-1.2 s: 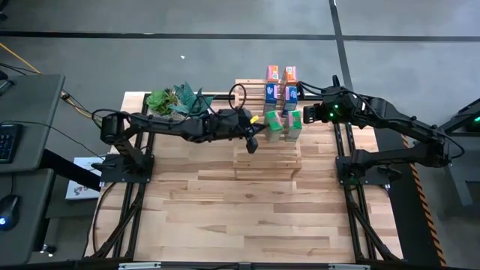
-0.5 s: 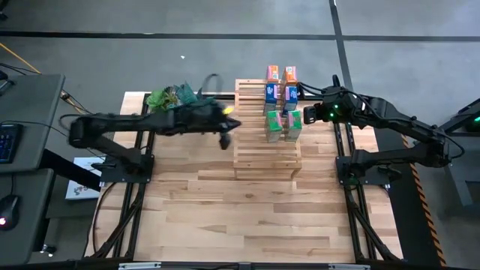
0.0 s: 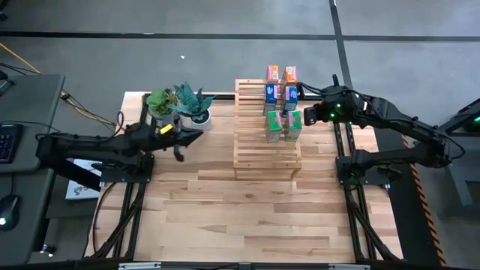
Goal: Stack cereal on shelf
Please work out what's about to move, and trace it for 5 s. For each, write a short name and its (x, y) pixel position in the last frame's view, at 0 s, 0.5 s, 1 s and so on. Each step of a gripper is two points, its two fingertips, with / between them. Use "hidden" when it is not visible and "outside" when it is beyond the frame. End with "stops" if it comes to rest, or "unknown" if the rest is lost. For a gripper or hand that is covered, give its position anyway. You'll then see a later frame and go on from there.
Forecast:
robot's left gripper: (204, 132)/(204, 132) (188, 135)/(188, 135) (187, 138)/(187, 138) stops
robot's right gripper: (306, 109)/(306, 109) (315, 111)/(315, 111) (323, 123)/(323, 123) (324, 154)/(324, 154) (316, 157)/(316, 157) (307, 159)/(307, 159) (302, 161)/(302, 161) stops

